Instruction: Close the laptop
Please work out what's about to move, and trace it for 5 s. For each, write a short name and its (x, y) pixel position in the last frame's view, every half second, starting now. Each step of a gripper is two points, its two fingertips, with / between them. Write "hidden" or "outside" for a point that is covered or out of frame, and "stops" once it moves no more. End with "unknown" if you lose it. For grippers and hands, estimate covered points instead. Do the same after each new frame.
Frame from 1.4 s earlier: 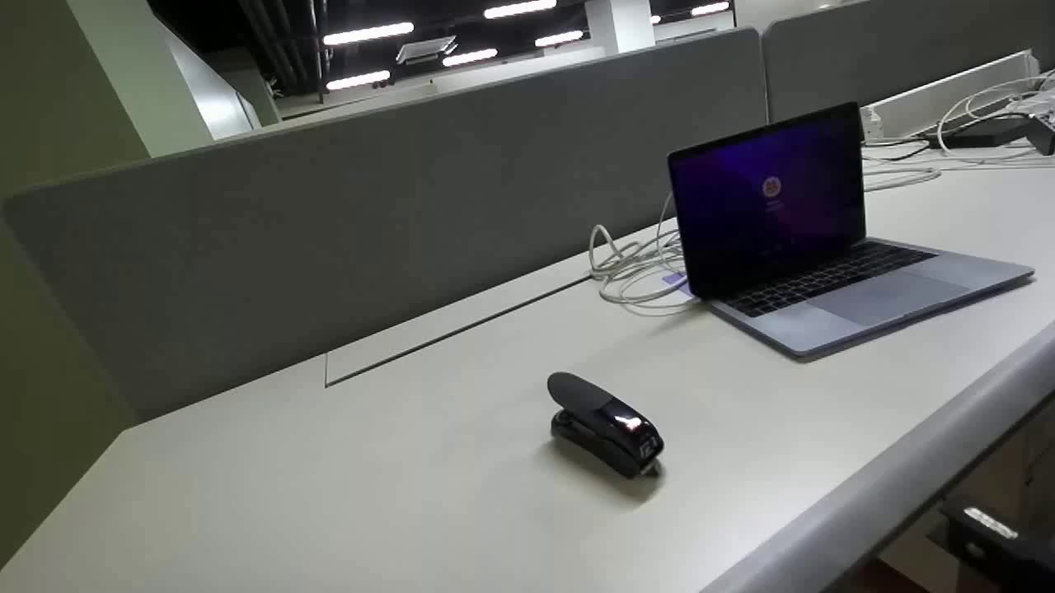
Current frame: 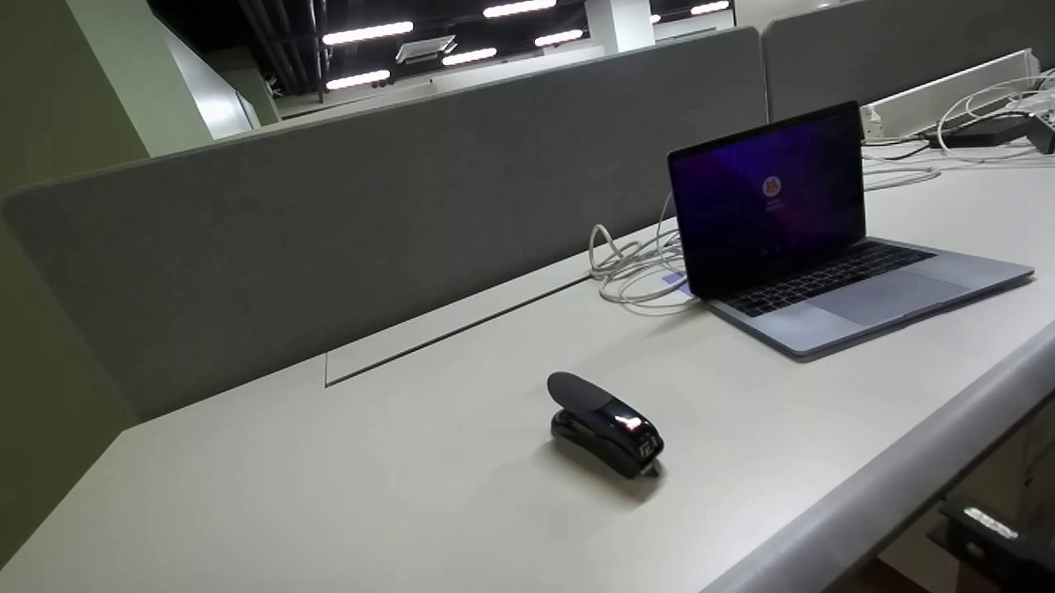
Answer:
black robot gripper: outside outside (656, 41)/(732, 26) (669, 47)/(743, 31) (707, 64)/(777, 44) (724, 86)/(786, 68) (723, 104)/(780, 88) (729, 116)/(785, 99) (737, 136)/(793, 118) (742, 146)/(797, 128) (748, 149)/(803, 131)

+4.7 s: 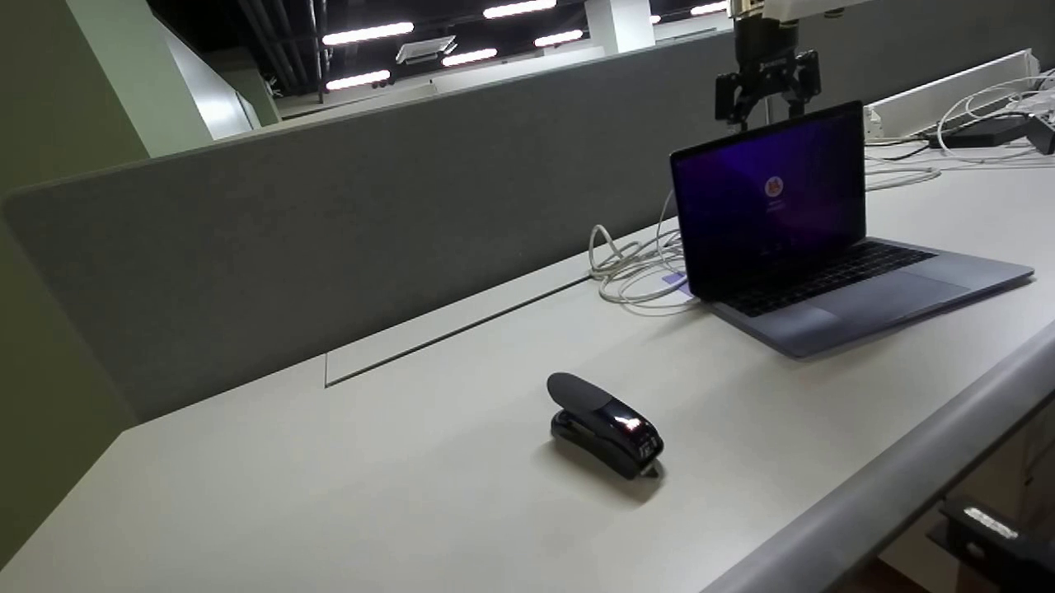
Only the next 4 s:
gray laptop: (823, 237) (827, 236) (837, 243) (847, 250) (852, 262) (857, 275) (860, 287) stops
black robot gripper: (743, 148)/(798, 130) (751, 150)/(807, 132) (768, 171)/(826, 153) (786, 193)/(845, 175) (812, 226)/(875, 206) (840, 261)/(908, 240) (864, 291)/(937, 268) (867, 288)/(941, 266) (870, 285)/(945, 264)

